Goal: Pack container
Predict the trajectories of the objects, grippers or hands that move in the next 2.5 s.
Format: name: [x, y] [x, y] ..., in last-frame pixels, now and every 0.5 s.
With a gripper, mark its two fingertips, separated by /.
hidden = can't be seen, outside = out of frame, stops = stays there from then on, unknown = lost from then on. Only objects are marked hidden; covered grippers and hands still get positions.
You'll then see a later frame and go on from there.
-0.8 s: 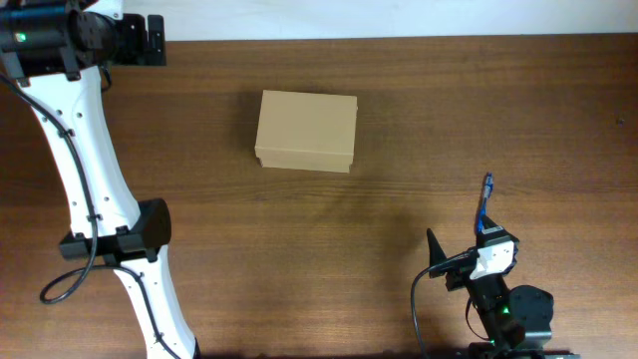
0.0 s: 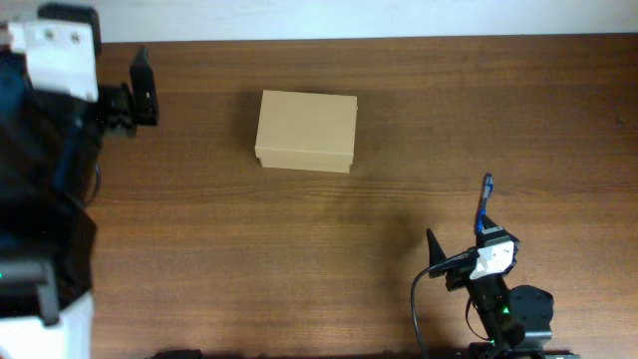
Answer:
robot's left gripper: [53, 43]/[142, 51] [113, 161]/[183, 162] [137, 212]/[200, 210] [150, 220]/[208, 220] stops

